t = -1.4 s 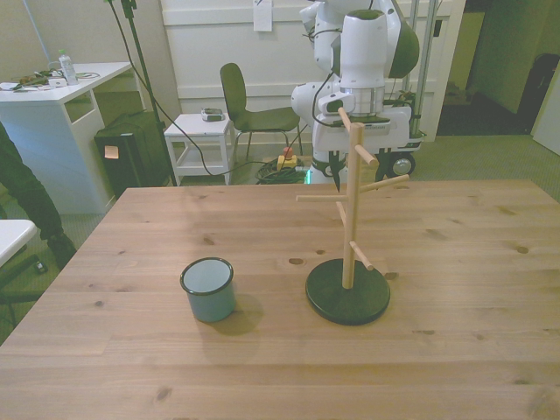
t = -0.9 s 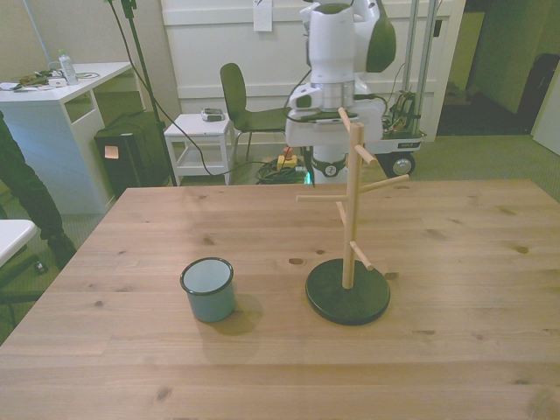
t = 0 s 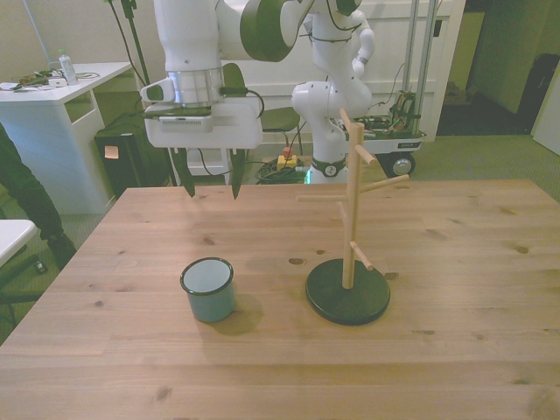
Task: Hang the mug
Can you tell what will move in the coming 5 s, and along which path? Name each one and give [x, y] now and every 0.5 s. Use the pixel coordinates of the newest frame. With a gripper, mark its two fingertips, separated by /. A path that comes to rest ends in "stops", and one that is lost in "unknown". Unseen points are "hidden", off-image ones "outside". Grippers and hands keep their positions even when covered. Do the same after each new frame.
blue enamel mug: [209, 290] [209, 290] [209, 290] [209, 290] [209, 290] [213, 293] [218, 294] [226, 293] [235, 293] [233, 255] [245, 219]
gripper: [193, 196]/[232, 199] [167, 224]/[206, 228] [157, 250]/[196, 255] [163, 271]/[205, 276] [172, 284]/[215, 288] [183, 296]/[225, 300] [184, 298]/[221, 302] [200, 292]/[223, 294] [213, 289]/[216, 289] [212, 264]/[212, 264] [213, 210]/[213, 210]

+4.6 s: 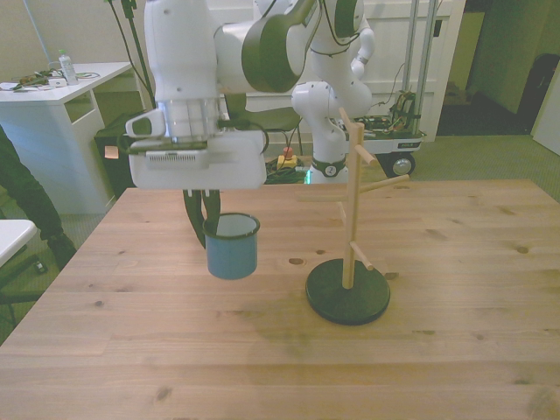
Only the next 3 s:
blue enamel mug: [232, 245] [249, 213] [270, 196] [298, 209] [318, 216] [321, 225] [324, 234]
gripper: [210, 249]/[210, 249] [217, 206]/[217, 206] [241, 189]/[241, 189] [271, 207]/[271, 207] [287, 212]/[287, 212] [272, 209]/[283, 209] [211, 198]/[242, 199]

